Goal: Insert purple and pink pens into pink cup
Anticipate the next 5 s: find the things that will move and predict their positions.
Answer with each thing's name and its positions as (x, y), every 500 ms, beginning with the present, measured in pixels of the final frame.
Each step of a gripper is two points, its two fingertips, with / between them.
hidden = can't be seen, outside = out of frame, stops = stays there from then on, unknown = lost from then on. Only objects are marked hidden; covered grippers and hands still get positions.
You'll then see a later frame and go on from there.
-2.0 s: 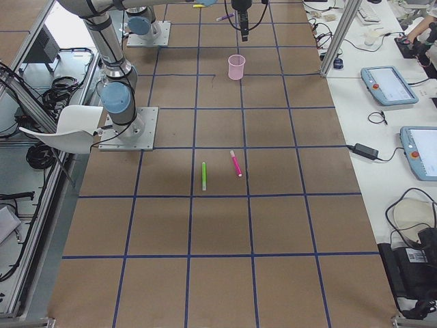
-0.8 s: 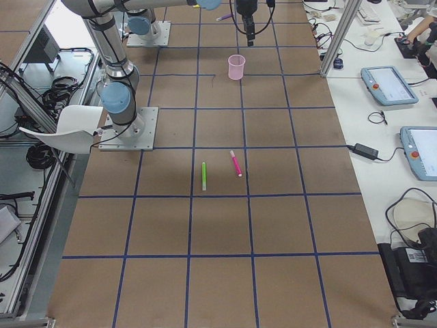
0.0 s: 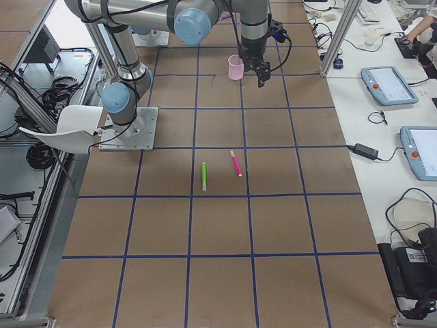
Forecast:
robot's left gripper: outside outside outside outside outside (233, 0)/(239, 7) (230, 7)/(237, 14) (228, 10)/(235, 17) (228, 11)/(235, 18) stops
robot's right gripper: (248, 71)/(261, 86) (230, 103)/(250, 116) (230, 135)/(252, 140) (235, 152)/(256, 152) (231, 164)/(250, 160) (226, 165)/(245, 161) (226, 167)/(244, 163) (228, 170)/(244, 166) (232, 169)/(240, 167) stops

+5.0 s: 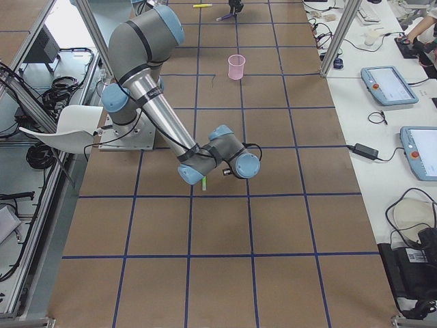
pink pen: hidden (241, 151) (243, 133) (247, 104) (245, 75) (241, 48) (234, 41) (235, 47) (235, 54) (236, 61) (236, 65)
purple pen: (225, 17) (227, 18) (230, 13) (234, 6) hidden hidden hidden hidden hidden hidden hidden
robot's left gripper: (230, 14)/(234, 18) (233, 16)/(234, 17) (236, 11)/(237, 12) (241, 3)/(242, 4) outside outside outside outside outside outside outside
robot's right gripper: (234, 170)/(238, 169) (237, 164)/(241, 163) (244, 138)/(248, 137) (246, 108)/(250, 108) (243, 81)/(247, 80) (240, 55)/(244, 55) (233, 49)/(237, 48) (234, 53)/(237, 53) (233, 59)/(237, 58) (232, 62)/(237, 62) (233, 52)/(248, 49)

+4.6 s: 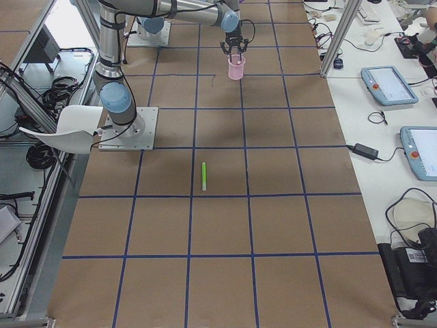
purple pen: hidden hidden hidden (260, 22) (255, 33) (250, 42) (246, 46) (242, 50) (240, 55) (239, 58) (238, 62)
robot's left gripper: outside outside outside (268, 14)/(270, 14) (263, 25)/(264, 26) (257, 32)/(258, 33) (253, 36)/(255, 37) (250, 39)/(252, 40) (248, 44)/(250, 45) (245, 42)/(251, 47) (249, 26)/(255, 35)
robot's right gripper: (231, 61)/(239, 60) (235, 50)/(250, 48) (234, 48)/(252, 50) (230, 45)/(246, 53) (231, 44)/(240, 55) (234, 36)/(238, 48) (238, 37)/(238, 49) stops

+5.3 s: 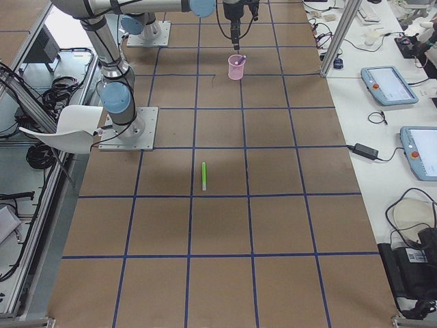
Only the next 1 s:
robot's left gripper: (251, 9)/(256, 20) outside/(250, 4) outside/(242, 3)

